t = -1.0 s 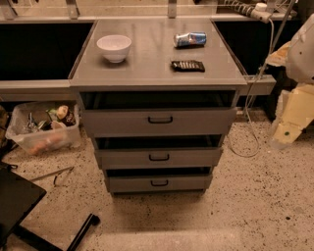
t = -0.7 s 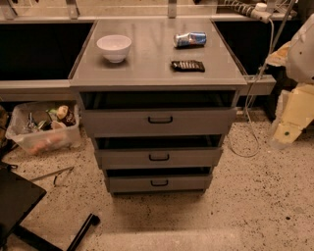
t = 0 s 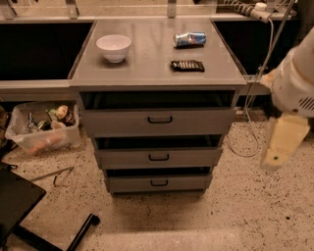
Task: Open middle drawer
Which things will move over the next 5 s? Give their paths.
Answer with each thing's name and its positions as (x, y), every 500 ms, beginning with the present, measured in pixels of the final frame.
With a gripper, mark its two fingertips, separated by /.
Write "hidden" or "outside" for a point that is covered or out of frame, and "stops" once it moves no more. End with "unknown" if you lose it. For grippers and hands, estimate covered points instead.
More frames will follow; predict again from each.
robot gripper: (261, 81)/(267, 168) (253, 119)/(249, 193) (247, 142)/(229, 203) (239, 151)/(221, 206) (232, 157)/(217, 209) (208, 161)/(209, 209) (198, 161)/(204, 206) (197, 160)/(200, 205) (198, 162)/(193, 209) (205, 149)/(190, 192) (200, 140)/(184, 179)

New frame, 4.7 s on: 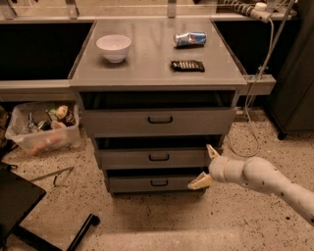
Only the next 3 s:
robot gripper: (208, 145)/(189, 187) (196, 137)/(182, 176) (192, 135)/(178, 172) (191, 136)/(177, 173) (191, 137)/(177, 174) (191, 138)/(178, 176) (193, 139)/(179, 177)

